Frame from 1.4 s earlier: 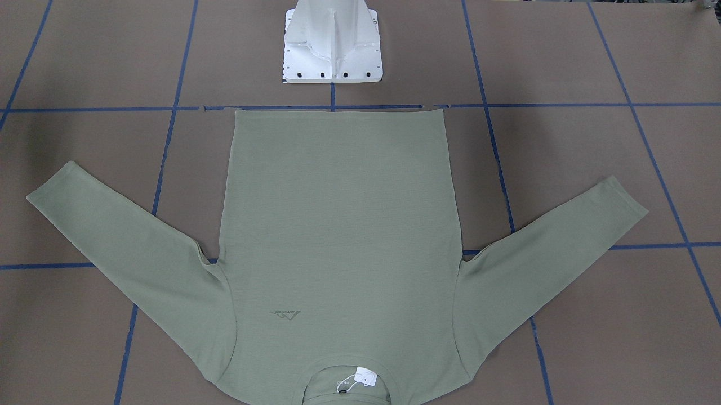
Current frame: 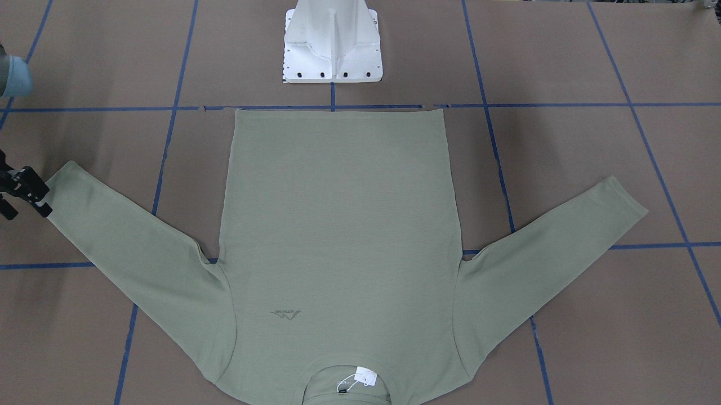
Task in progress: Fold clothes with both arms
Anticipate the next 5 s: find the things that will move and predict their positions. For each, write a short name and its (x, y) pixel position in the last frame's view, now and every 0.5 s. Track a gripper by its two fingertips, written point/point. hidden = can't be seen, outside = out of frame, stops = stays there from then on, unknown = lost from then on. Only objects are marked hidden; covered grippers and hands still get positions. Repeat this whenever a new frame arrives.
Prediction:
robot's right gripper: (48, 214)/(13, 217) (54, 202)/(25, 203) (50, 200)/(21, 201) (49, 202)/(21, 202) (49, 202)/(22, 202) (51, 201)/(24, 202) (51, 201)/(24, 201) (49, 201)/(22, 201) (49, 201)/(23, 201) (48, 201)/(28, 201) (44, 201)/(42, 201)

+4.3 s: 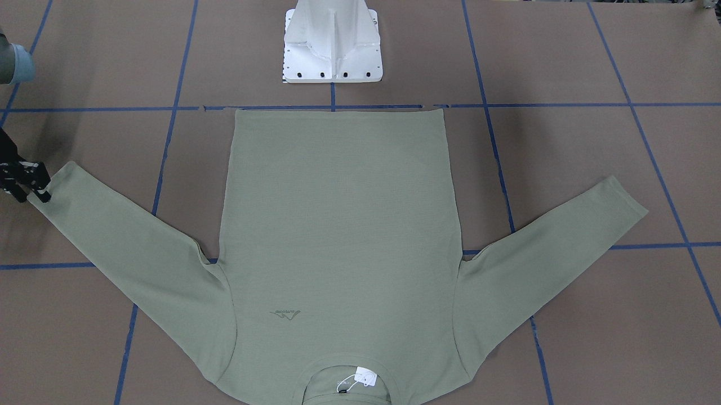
green long-sleeve shirt: (339, 263) (339, 263) (341, 264) (343, 264) (349, 265) (359, 265) (369, 266) (375, 267) stops
robot's right gripper: (48, 201)/(26, 201) (47, 201)/(34, 201) (49, 199)/(48, 199) (67, 193)/(67, 193) (115, 217)/(114, 216) (240, 250)/(239, 250) (375, 263)/(375, 262) (436, 240)/(435, 240) (452, 244)/(451, 243) (477, 251)/(439, 246) (447, 252)/(390, 245)

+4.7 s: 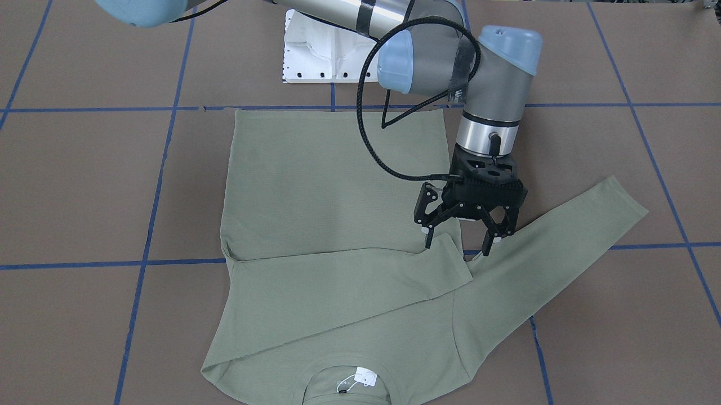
green long-sleeve shirt: (375, 267) (375, 267) (375, 267) (375, 267) (375, 267) (375, 267) (375, 267) (373, 267) (372, 267) (366, 268) (356, 268)
robot's left gripper: outside outside outside/(676, 160) (679, 174)/(638, 158) (644, 180)/(607, 163) (630, 190)/(600, 176) (627, 191)/(601, 179) (611, 186)/(609, 185) (607, 199)/(606, 198) (593, 246)/(592, 246) (510, 284)/(509, 284)
robot's right gripper: (479, 255)/(426, 248) (408, 246)/(347, 243) (216, 250)/(150, 263) (66, 224)/(3, 237) (36, 192)/outside (32, 187)/outside (32, 187)/outside (32, 187)/outside (14, 188)/outside outside outside

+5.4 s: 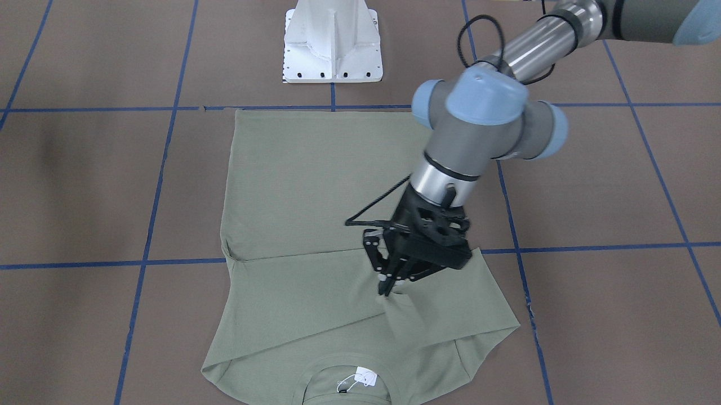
robot's left gripper: (389, 291)/(388, 291) (296, 260)/(294, 259) (259, 232)/(258, 232) (285, 242)/(249, 223) (385, 264)/(342, 242) (493, 253)/(447, 229) (540, 246)/(495, 219) (544, 241)/(499, 215) stops
robot's right gripper: outside outside outside outside (48, 208)/outside (192, 225)/(139, 246) (294, 249)/(248, 264) (316, 251)/(285, 260) (318, 254)/(292, 261) (316, 258)/(292, 265) (310, 262)/(299, 265)

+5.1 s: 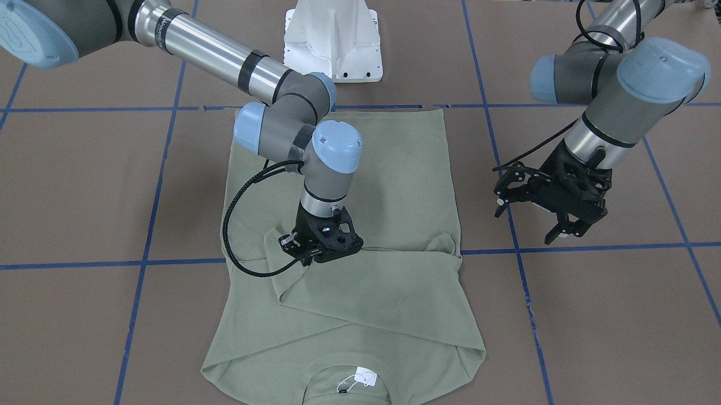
robot's left gripper: (544, 240)/(499, 215) (544, 240)/(498, 215) (542, 239)/(496, 215) (539, 238)/(494, 214) (539, 238)/(494, 214) (531, 208)/(487, 190) (496, 147)/(458, 132) (460, 124)/(435, 119) (454, 120)/(435, 119) (448, 115)/(430, 115) (445, 113)/(428, 113)
robot's right gripper: (308, 262)/(302, 264) (301, 266)/(301, 266) (252, 276)/(252, 276) (223, 282)/(223, 282) (236, 279)/(221, 284) (277, 223)/(234, 233) (272, 140)/(231, 146) (256, 112)/(223, 115) (252, 106)/(222, 107) stops

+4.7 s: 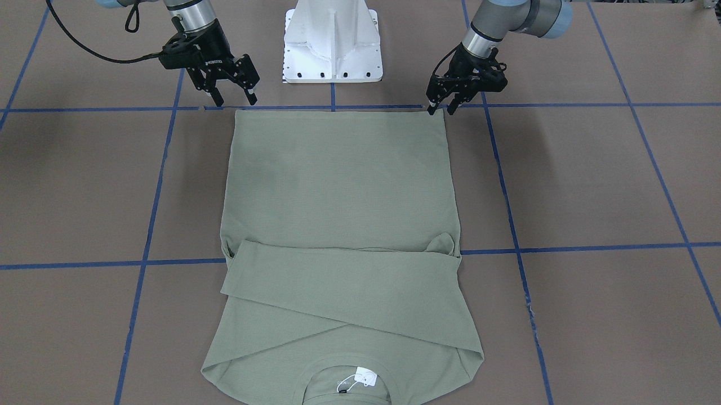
green long-sleeve shirt: (342, 267) (342, 267) (342, 267) (342, 267) (342, 267) (342, 267) (341, 267) (341, 267) (341, 267) (342, 248) (344, 205)
robot's left gripper: (446, 114)/(429, 114) (444, 113)/(428, 113) (443, 113)/(428, 113) (441, 114)/(430, 114) (434, 113)/(432, 113) (425, 104)/(425, 103) (422, 99)/(421, 98) (422, 98)/(422, 98) (423, 98)/(422, 98) (422, 94)/(421, 94) (432, 23)/(432, 22)
robot's right gripper: (254, 105)/(223, 106) (254, 105)/(224, 107) (255, 105)/(224, 107) (255, 105)/(224, 106) (251, 113)/(223, 113) (250, 113)/(231, 109) (250, 113)/(231, 109) (251, 116)/(231, 111) (249, 116)/(241, 114) (236, 108)/(235, 108) (221, 38)/(221, 38)

